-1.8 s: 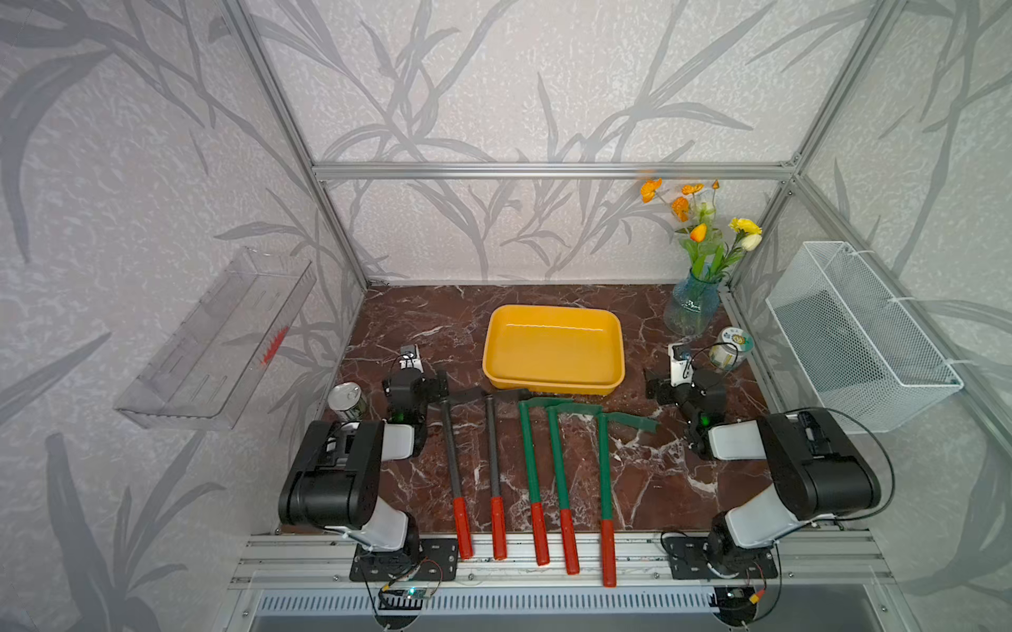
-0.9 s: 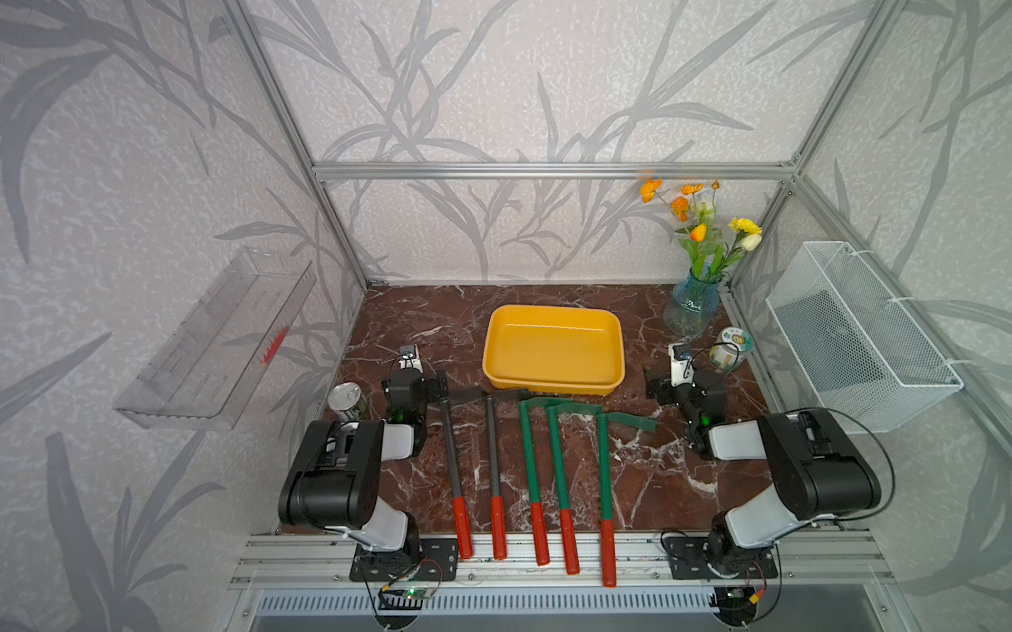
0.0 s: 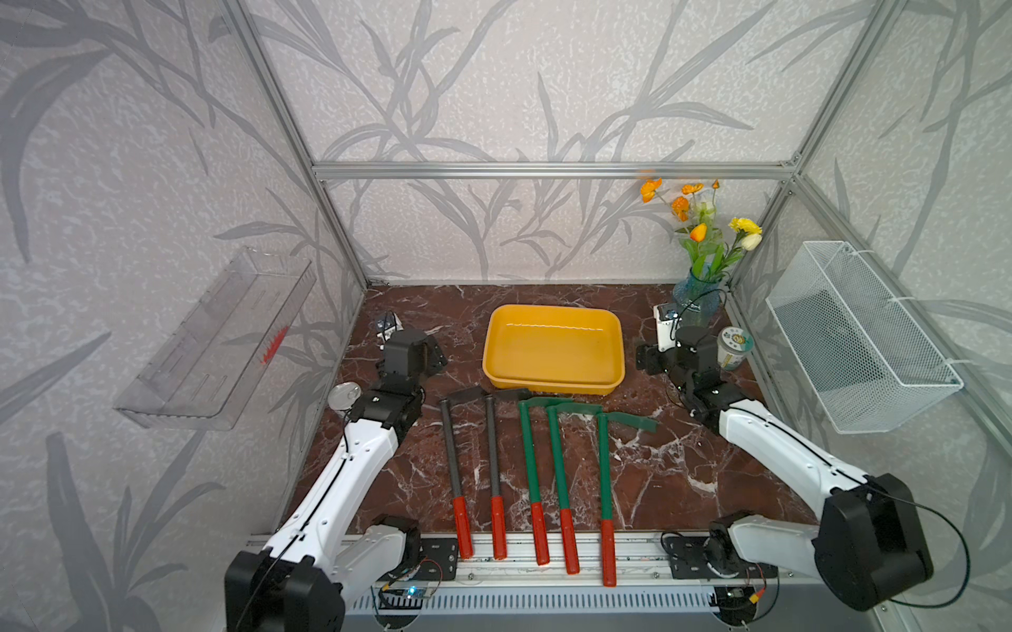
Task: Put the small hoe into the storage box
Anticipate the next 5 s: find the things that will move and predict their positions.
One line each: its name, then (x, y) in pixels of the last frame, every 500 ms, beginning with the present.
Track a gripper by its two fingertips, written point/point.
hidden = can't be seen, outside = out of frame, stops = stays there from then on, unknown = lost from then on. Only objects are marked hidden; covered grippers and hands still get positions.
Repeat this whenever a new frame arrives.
grey hoe with red handle: (457, 471) (457, 471) (457, 471) (457, 471) (457, 471) (453, 468) (449, 446) (458, 370) (501, 322) (533, 320) (545, 328)
robot's left gripper: (400, 357)/(432, 342) (423, 441)/(453, 419) (431, 467)/(458, 448) (440, 472)/(463, 457) (446, 467)/(462, 459) (449, 464)/(457, 460) (439, 438)/(449, 435) (455, 365)/(465, 367) (509, 304)/(515, 310) (528, 316)/(532, 323) (538, 333)/(540, 339)
robot's right gripper: (635, 340)/(671, 333) (630, 353)/(664, 346) (626, 364)/(659, 357) (625, 365)/(658, 358) (625, 366)/(658, 359) (627, 367)/(659, 361) (626, 366)/(658, 360) (627, 363)/(659, 357) (639, 352)/(673, 350) (641, 351)/(674, 350) (632, 359)/(663, 358)

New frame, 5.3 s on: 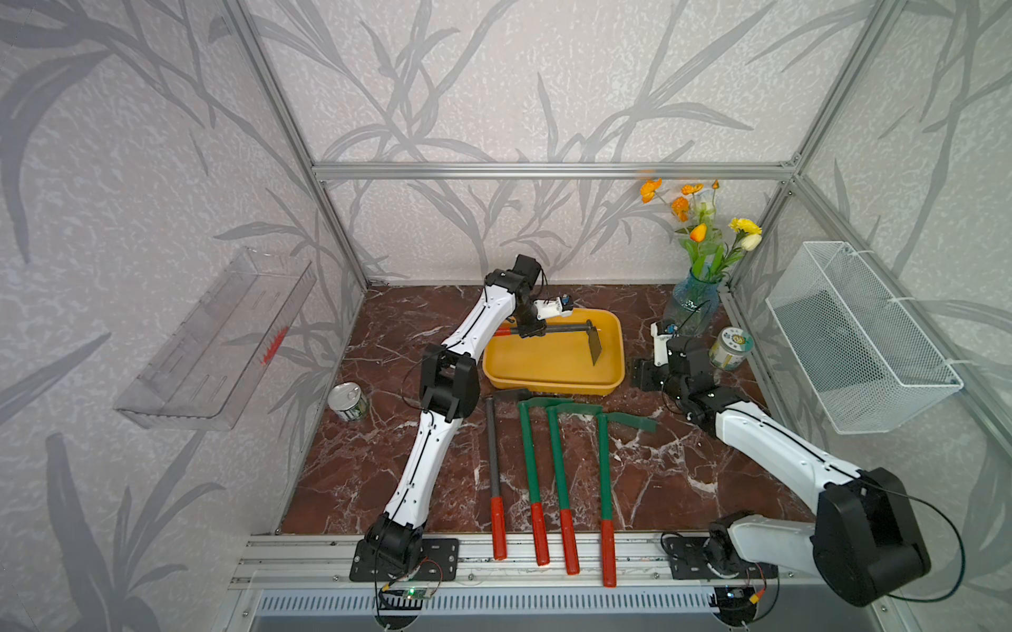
robot's left gripper: (544, 328)/(546, 334) (558, 322)/(559, 328) (559, 317)/(562, 335) (555, 299)/(560, 323) (498, 275)/(520, 289) (476, 407)/(499, 402) (476, 464)/(498, 453) (483, 476)/(500, 465) (487, 478)/(500, 470) (489, 474)/(498, 469) (468, 488)/(477, 484)

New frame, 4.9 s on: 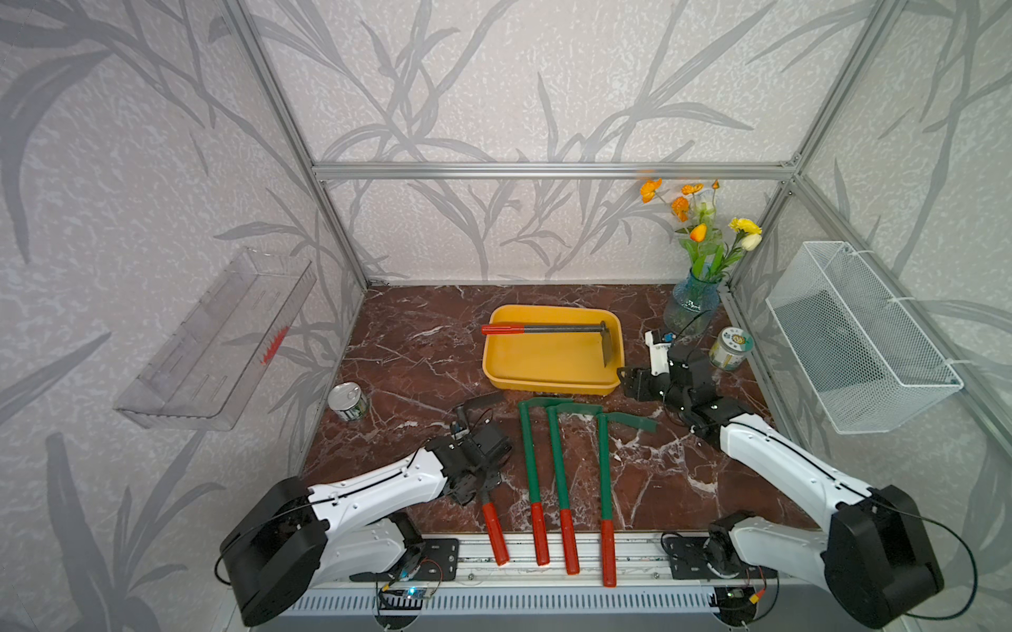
grey hoe with red handle: (482, 477) (455, 487) (466, 466) (471, 481) (476, 483) (475, 477) (482, 437) (514, 367) (550, 324) stops
robot's left gripper: (476, 484)/(485, 480) (447, 486)/(457, 484) (455, 466)/(466, 466) (466, 490)/(475, 490) (468, 490)/(482, 489) (465, 492)/(474, 491) (473, 427)/(483, 429) (511, 379)/(517, 386) (544, 321)/(546, 329) stops
robot's right gripper: (618, 372)/(645, 370) (616, 371)/(642, 369) (621, 367)/(648, 365) (623, 371)/(651, 369) (624, 372)/(652, 369) (624, 372)/(652, 369) (624, 371)/(652, 369) (642, 358)/(671, 358) (646, 353)/(674, 354) (646, 354)/(674, 356) (639, 362)/(668, 363)

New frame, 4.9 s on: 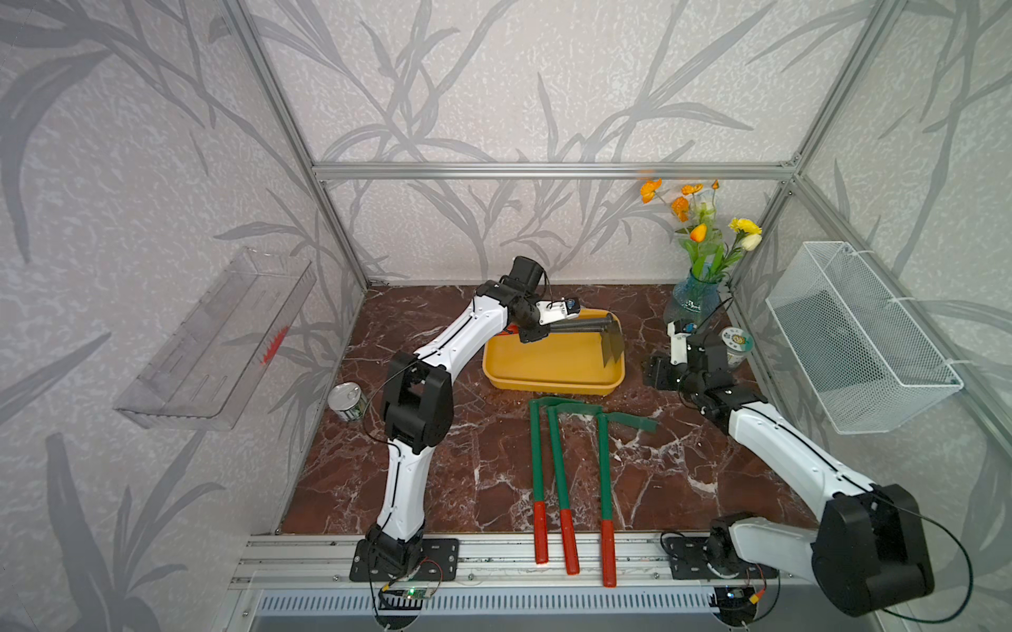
robot's left gripper: (549, 324)/(550, 332) (545, 318)/(546, 325) (539, 323)/(541, 330) (541, 336)/(543, 343) (546, 331)/(548, 342) (544, 324)/(547, 337) (524, 264)/(540, 281) (520, 354)/(542, 364) (511, 437)/(535, 435) (517, 461)/(541, 457) (525, 468)/(546, 464)

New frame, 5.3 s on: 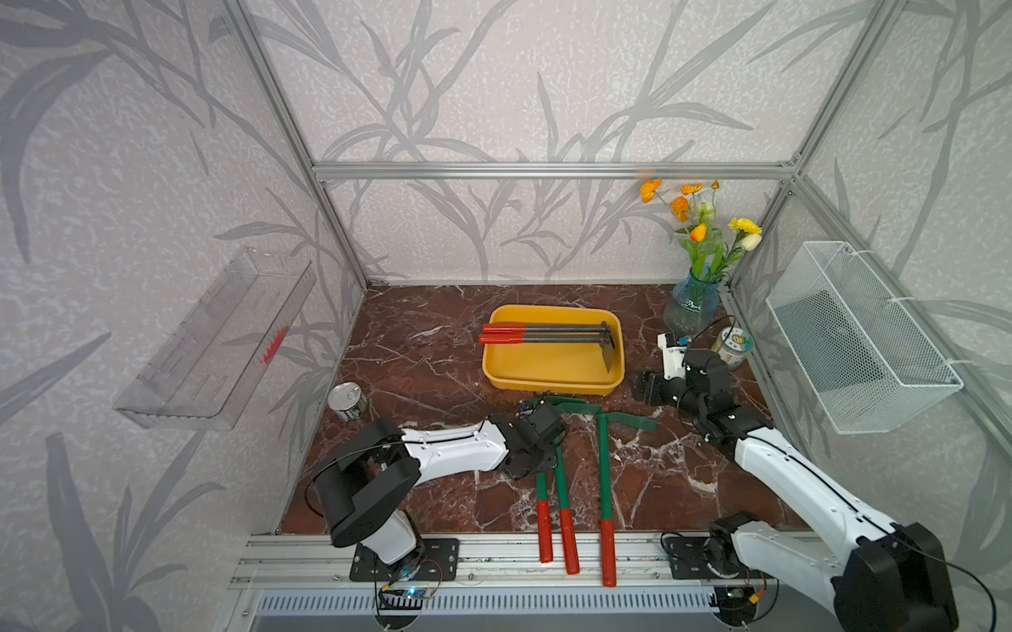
green hoe with red handle: (541, 474) (540, 473) (530, 475) (507, 481) (508, 476) (514, 468) (518, 470) (517, 467) (514, 466) (513, 465) (512, 458)
robot's left gripper: (536, 465)/(549, 463) (536, 463)/(545, 461) (519, 466)/(528, 465) (497, 470)/(506, 470) (507, 451)/(516, 450) (517, 439)/(525, 439) (510, 458)/(518, 458) (501, 459)/(521, 460) (510, 458)/(518, 459) (507, 461)/(515, 462) (511, 448)/(520, 448)

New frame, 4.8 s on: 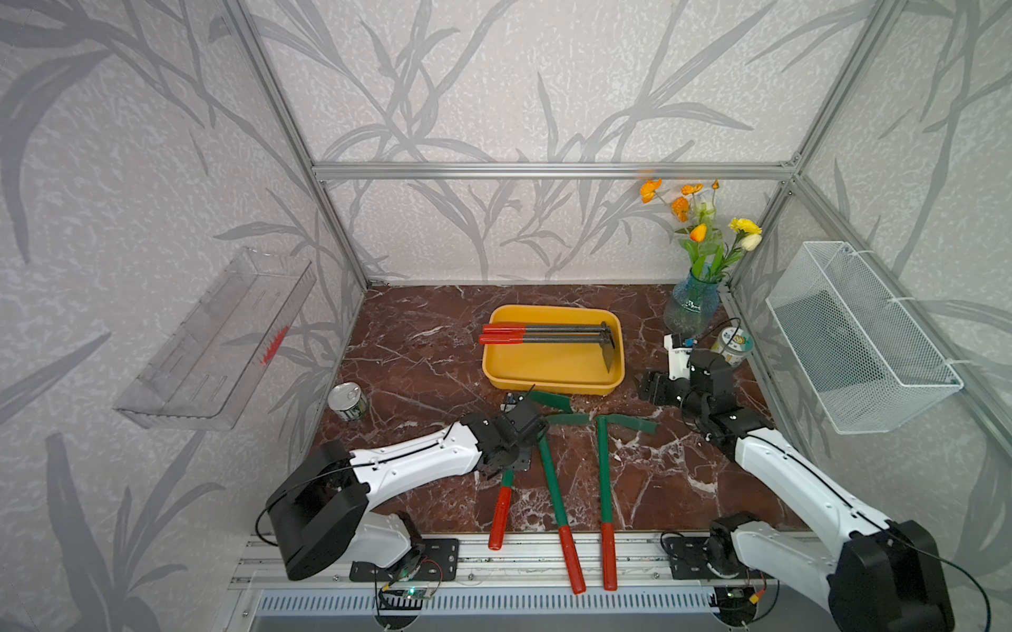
green hoe with red handle: (512, 463) (512, 429) (522, 372) (541, 320) (540, 329) (547, 340) (550, 345) stops
robot's left gripper: (509, 454)/(518, 455) (512, 432)/(521, 433) (508, 350)/(515, 356) (538, 314)/(541, 322) (548, 320)/(549, 327) (555, 337)/(557, 343) (560, 343)/(562, 349) (559, 340)/(564, 351) (527, 262)/(555, 288) (474, 337)/(515, 336) (476, 414)/(517, 400)
robot's right gripper: (633, 373)/(659, 373) (633, 373)/(660, 373) (643, 367)/(670, 369) (645, 358)/(672, 361) (642, 362)/(668, 365) (640, 362)/(666, 365) (639, 364)/(665, 367) (638, 364)/(664, 368) (643, 346)/(669, 348) (629, 355)/(655, 351) (587, 402)/(610, 388)

